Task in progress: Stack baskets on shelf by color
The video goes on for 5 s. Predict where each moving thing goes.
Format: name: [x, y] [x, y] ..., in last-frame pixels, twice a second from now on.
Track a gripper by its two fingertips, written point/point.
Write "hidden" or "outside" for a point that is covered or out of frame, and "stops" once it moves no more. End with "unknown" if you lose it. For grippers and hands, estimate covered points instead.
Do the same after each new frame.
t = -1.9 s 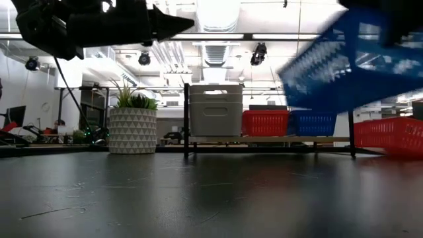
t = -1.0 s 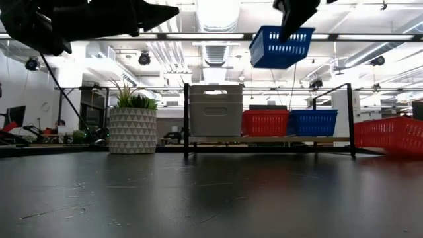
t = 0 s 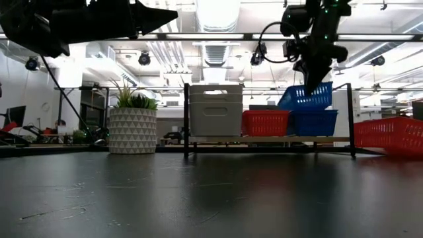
blue plastic basket: [305, 100] [311, 112] [315, 120] [315, 120] [315, 120] [315, 120] [315, 120] [315, 120] [302, 119] [293, 118] [293, 118]
red plastic basket: [394, 136] [394, 136] [394, 136] [394, 136] [394, 136] [394, 136] [394, 136] [394, 137] [390, 131] [390, 115] [386, 101]
black-framed wooden shelf: [270, 127] [270, 127] [270, 127] [270, 127] [270, 127] [270, 127] [270, 127] [270, 127] [257, 126] [248, 126] [248, 126]
left gripper: [177, 13]/[177, 16] [177, 14]/[177, 16] [177, 14]/[177, 17] [177, 14]/[177, 17] [177, 14]/[177, 16] [176, 13]/[176, 15] [176, 13]/[176, 15] [176, 13]/[176, 15] [175, 12]/[175, 16] [174, 9]/[175, 17] [173, 6]/[174, 16]
right gripper: [308, 96]/[307, 94] [313, 96]/[310, 96] [305, 96]/[302, 95] [291, 100]/[289, 99] [294, 96]/[292, 95] [316, 87]/[312, 86] [373, 105]/[368, 106] [382, 128]/[378, 126] [391, 122]/[388, 120] [406, 96]/[403, 94] [407, 73]/[403, 71]

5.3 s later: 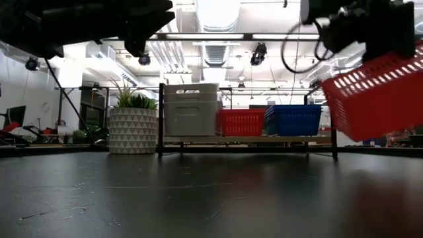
red plastic basket: [381, 95] [269, 54] [258, 122] [257, 132] [255, 141] [254, 143] [254, 143] [247, 142] [237, 142] [227, 141] [230, 141]
left gripper: [172, 4]/[174, 15] [170, 1]/[173, 11] [164, 0]/[169, 7] [146, 20]/[150, 26] [128, 39]/[131, 44] [151, 68]/[151, 74] [175, 121]/[174, 125] [174, 129]/[172, 134] [167, 125]/[165, 130] [159, 121]/[157, 126] [161, 112]/[159, 116]
right gripper: [405, 62]/[399, 61] [305, 54]/[302, 52] [291, 126]/[289, 123] [291, 105]/[288, 103] [290, 85]/[286, 83] [301, 88]/[297, 85] [310, 112]/[306, 109] [306, 121]/[301, 116] [298, 125]/[293, 119] [290, 130]/[285, 121] [309, 122]/[305, 118]

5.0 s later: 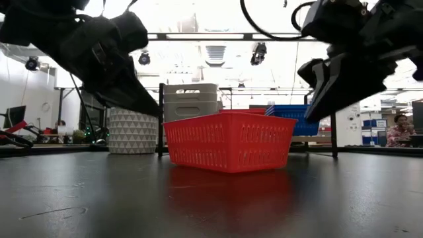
red plastic basket: [230, 141] [230, 141] [241, 137] [253, 97] [260, 61] [251, 87] [248, 101] [245, 113] [245, 119] stops
left gripper: [161, 112]/[159, 116] [166, 95]/[163, 99] [167, 88]/[165, 92] [167, 88]/[165, 92] [167, 88]/[165, 92] [169, 87]/[166, 91] [169, 86]/[166, 91] [170, 86]/[167, 91] [172, 88]/[169, 93] [176, 91]/[173, 95] [176, 91]/[173, 95]
right gripper: [309, 122]/[305, 118] [282, 119]/[269, 114] [265, 121]/[255, 116] [262, 86]/[260, 83] [252, 54]/[251, 52] [243, 81]/[242, 79] [242, 91]/[241, 89] [251, 97]/[249, 95] [296, 93]/[295, 92] [313, 81]/[311, 79] [323, 67]/[320, 65]

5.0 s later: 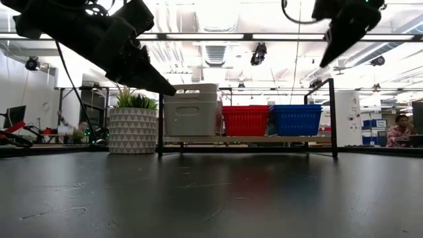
left gripper: [176, 91]/[173, 95] [175, 89]/[172, 92] [168, 83]/[166, 87] [139, 68]/[139, 71] [122, 61]/[122, 64] [119, 63]/[119, 66] [114, 60]/[114, 63] [109, 57]/[109, 60] [107, 58]/[107, 61] [109, 67]/[109, 70] [110, 75]/[110, 78]
right gripper: [323, 67]/[320, 65] [319, 75]/[317, 74] [313, 80]/[311, 79] [297, 73]/[296, 71] [294, 66]/[293, 64] [306, 62]/[305, 60] [313, 64]/[313, 62] [321, 67]/[321, 65] [325, 70]/[325, 67] stops

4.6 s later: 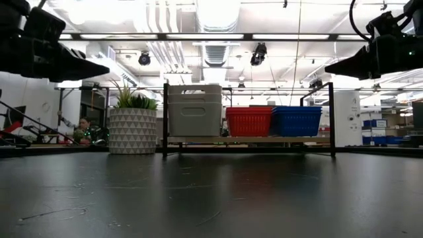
left gripper: [109, 69]/[109, 72] [110, 76]/[110, 79] [110, 81]/[110, 85] [110, 84]/[110, 88] stops

